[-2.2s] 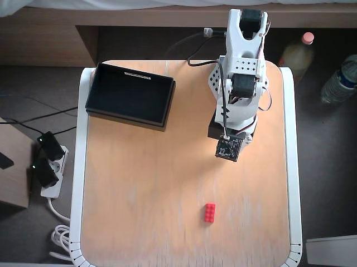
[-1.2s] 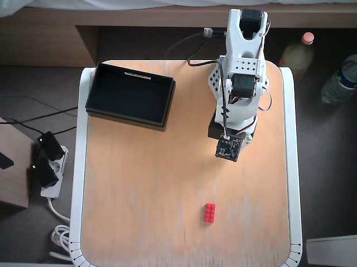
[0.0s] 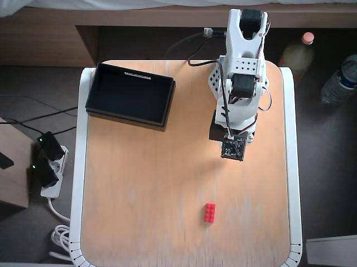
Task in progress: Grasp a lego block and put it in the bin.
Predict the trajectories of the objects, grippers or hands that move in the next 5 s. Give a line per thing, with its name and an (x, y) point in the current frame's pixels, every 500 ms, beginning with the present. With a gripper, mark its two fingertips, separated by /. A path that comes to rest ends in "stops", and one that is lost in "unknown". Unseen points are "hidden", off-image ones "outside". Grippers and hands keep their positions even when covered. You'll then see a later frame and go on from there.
white robot gripper: (226, 155)/(231, 155) (226, 156)/(232, 156) (225, 153)/(234, 154) (224, 159)/(234, 161) (211, 181)/(224, 184) (205, 199)/(219, 202) (202, 211)/(216, 214) (202, 212)/(217, 214) (202, 211)/(215, 214) (200, 211)/(212, 214) (190, 205)/(200, 209)

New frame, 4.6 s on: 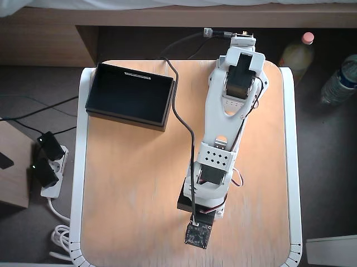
red lego block: hidden hidden hidden hidden hidden (134, 110) (138, 96) (135, 101) (131, 106) (129, 110) (129, 110)
white robot gripper: (200, 211)/(211, 214) (187, 204)/(197, 208) (174, 197)/(183, 202) (161, 190)/(170, 196) (144, 145)/(150, 154) (132, 106)/(135, 117) (135, 91)/(138, 103) (131, 93)/(134, 107) (127, 95)/(130, 111) (137, 112)/(140, 125) (168, 149)/(174, 153)

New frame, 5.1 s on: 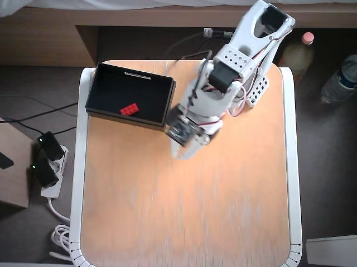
white robot gripper: (174, 157)/(180, 159) (203, 163)/(210, 164) (224, 170)/(230, 170) (227, 166)/(233, 166) (227, 155)/(232, 156) stops

